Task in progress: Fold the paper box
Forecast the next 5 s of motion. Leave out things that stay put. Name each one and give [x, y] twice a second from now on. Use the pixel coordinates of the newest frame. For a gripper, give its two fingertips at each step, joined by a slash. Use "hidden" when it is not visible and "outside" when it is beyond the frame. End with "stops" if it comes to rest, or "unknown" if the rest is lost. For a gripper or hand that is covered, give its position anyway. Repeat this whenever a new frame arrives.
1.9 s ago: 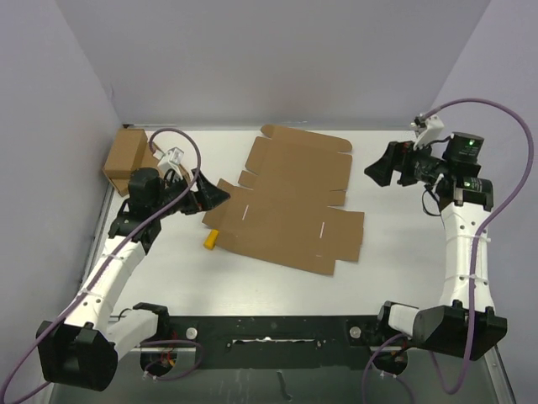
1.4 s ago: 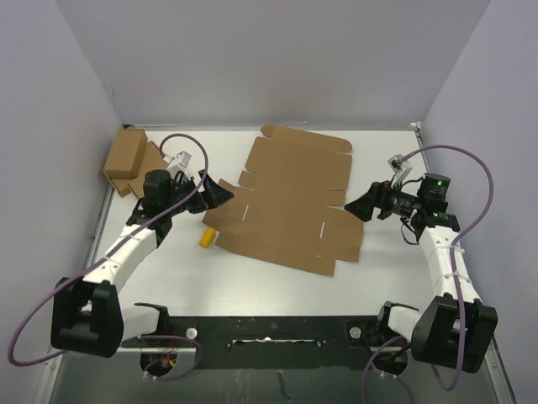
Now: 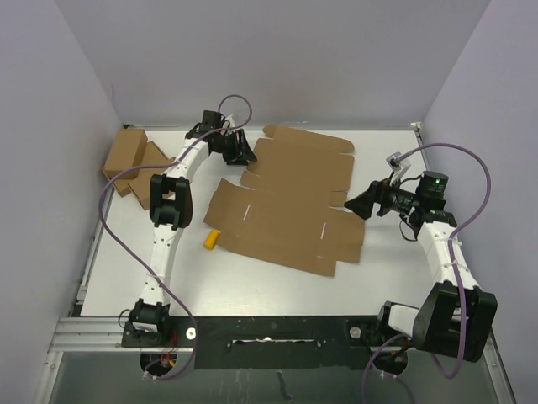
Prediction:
flat brown cardboard box blank: [290, 203] [292, 204] [293, 204] [302, 206] [309, 207] [308, 211] [310, 229] [306, 233] [303, 225] [301, 225] [309, 227]
robot's left gripper: [248, 164]/[256, 160] [247, 165]/[257, 161] [251, 165]/[258, 162] [265, 165]/[266, 165] [267, 163]/[268, 162] [257, 173]/[258, 172] [258, 205]/[259, 205] [248, 207]/[249, 206] [245, 200]/[246, 200] [246, 200]/[248, 200] [247, 199]/[250, 198]
robot's right gripper: [345, 203]/[362, 194] [344, 203]/[361, 194] [343, 204]/[360, 194] [343, 204]/[360, 194] [346, 200]/[364, 192] [345, 203]/[362, 197] [358, 205]/[379, 199] [377, 221]/[399, 214] [374, 232]/[391, 228] [377, 235]/[382, 234] [383, 224]/[385, 223]

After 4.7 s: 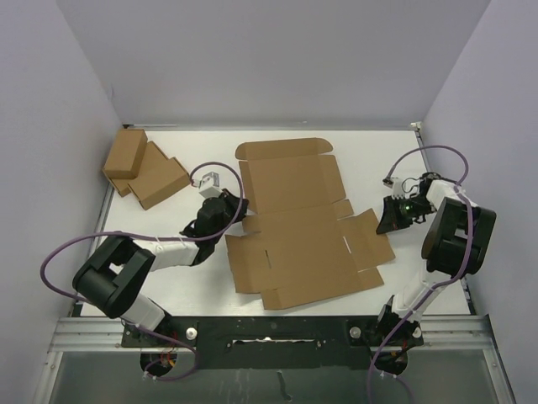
flat brown cardboard box blank: [301, 225] [313, 228] [314, 229] [314, 231] [315, 231] [315, 230] [316, 230] [317, 228] [316, 222] stops
robot's left gripper: [247, 200]/[248, 200] [244, 199]/[249, 197] [216, 193]/[231, 190] [215, 153]/[231, 152] [224, 149]/[237, 150] [228, 170]/[241, 167] [228, 184]/[238, 181] [237, 188]/[238, 187] [237, 176]/[238, 176] [241, 170]/[242, 170] [249, 172]/[250, 173]
robot's right gripper: [378, 232]/[379, 232] [386, 219]/[387, 218] [384, 218]/[385, 217] [382, 215]/[383, 214] [383, 209]/[385, 208] [384, 207]/[385, 206] [384, 207]/[385, 206] [384, 207]/[385, 206] [374, 210]/[379, 206] [350, 197]/[364, 182] [338, 183]/[344, 152]

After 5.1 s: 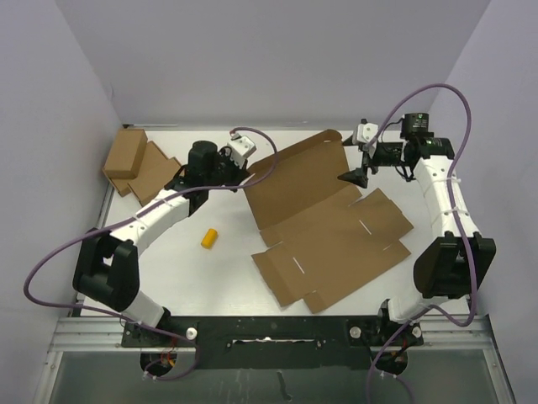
flat brown cardboard box blank: [319, 222] [317, 222] [316, 224] [315, 225] [313, 225] [306, 225] [303, 226] [305, 227] [304, 227] stops
robot's left gripper: [248, 172]/[249, 173] [248, 169]/[249, 171] [249, 171]/[250, 172] [251, 170]/[252, 171] [253, 170]/[254, 171] [240, 145]/[253, 163] [254, 154]/[262, 170] [262, 164]/[265, 171] [258, 164]/[266, 181] [258, 179]/[262, 187] [260, 177]/[261, 178]
robot's right gripper: [337, 177]/[341, 144] [318, 177]/[315, 142] [302, 170]/[296, 138] [300, 162]/[297, 138] [300, 151]/[299, 149] [300, 152]/[300, 150] [299, 154]/[298, 152] stops

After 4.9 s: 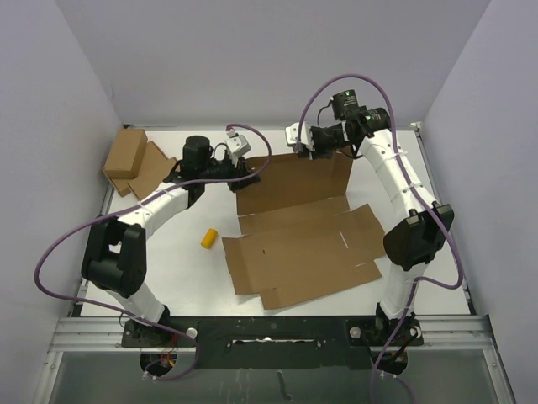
flat brown cardboard box blank: [300, 230] [303, 223] [288, 173] [288, 142] [292, 150] [296, 159] [300, 167] [297, 168] [293, 168] [295, 175] [297, 183]
robot's left gripper: [260, 177]/[261, 179] [259, 174]/[259, 175] [233, 144]/[234, 145] [231, 118]/[232, 119] [248, 129]/[249, 130] [252, 131]/[253, 132] [265, 143]/[266, 144] [266, 143]/[267, 144] [252, 134]/[253, 135] [250, 143]/[251, 144] [249, 145]/[250, 146]
robot's right gripper: [298, 156]/[298, 154] [300, 164]/[299, 130] [342, 174]/[354, 147] [344, 185]/[350, 179] [328, 200]/[329, 199] [322, 203]/[322, 203] [323, 205]/[324, 205] [322, 206]/[323, 206] [332, 198]/[335, 196] [360, 183]/[369, 171] [361, 180]/[374, 153]

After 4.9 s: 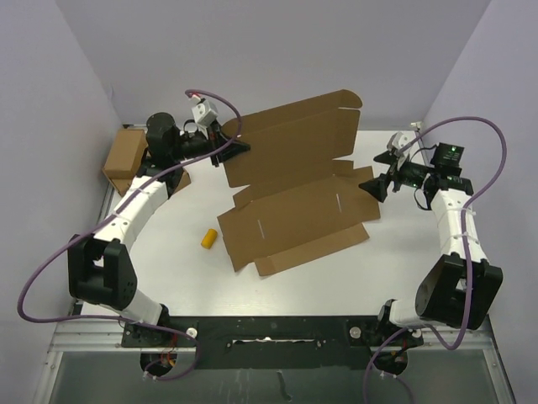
flat brown cardboard box blank: [297, 183] [298, 185] [299, 187] [300, 186] [297, 187] [292, 191] [288, 191] [285, 193] [282, 194] [282, 204] [282, 206]
robot's left gripper: [249, 145]/[250, 146] [250, 147]/[250, 148] [250, 148]/[251, 150] [250, 148]/[251, 149] [249, 148]/[249, 149] [245, 147]/[245, 148] [241, 145]/[241, 147] [242, 147]/[242, 148] [241, 147]/[241, 148] [241, 152]/[242, 154] [242, 153]/[242, 155]
robot's right gripper: [360, 184]/[374, 158] [371, 165]/[378, 145] [353, 160]/[354, 155] [346, 176]/[348, 169] [339, 177]/[341, 168] [337, 178]/[341, 169] [338, 182]/[340, 170] [328, 192]/[328, 180] [319, 191]/[320, 181] [326, 192]/[329, 179] [335, 192]/[339, 176]

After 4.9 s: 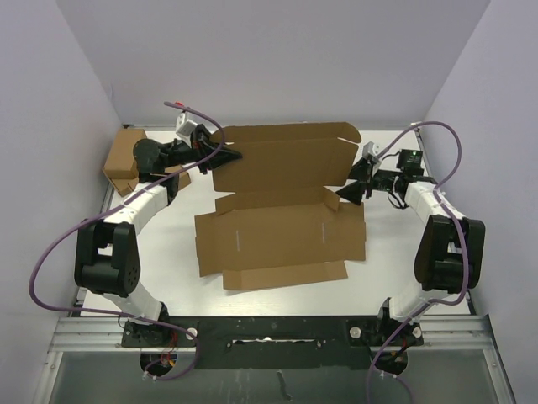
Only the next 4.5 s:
robot's right gripper: [335, 192]/[339, 176] [344, 187]/[350, 167] [340, 171]/[352, 153] [345, 163]/[360, 148] [346, 163]/[361, 149] [350, 162]/[365, 148] [350, 162]/[365, 147] [350, 162]/[365, 147] [350, 161]/[365, 147] [346, 157]/[354, 145]

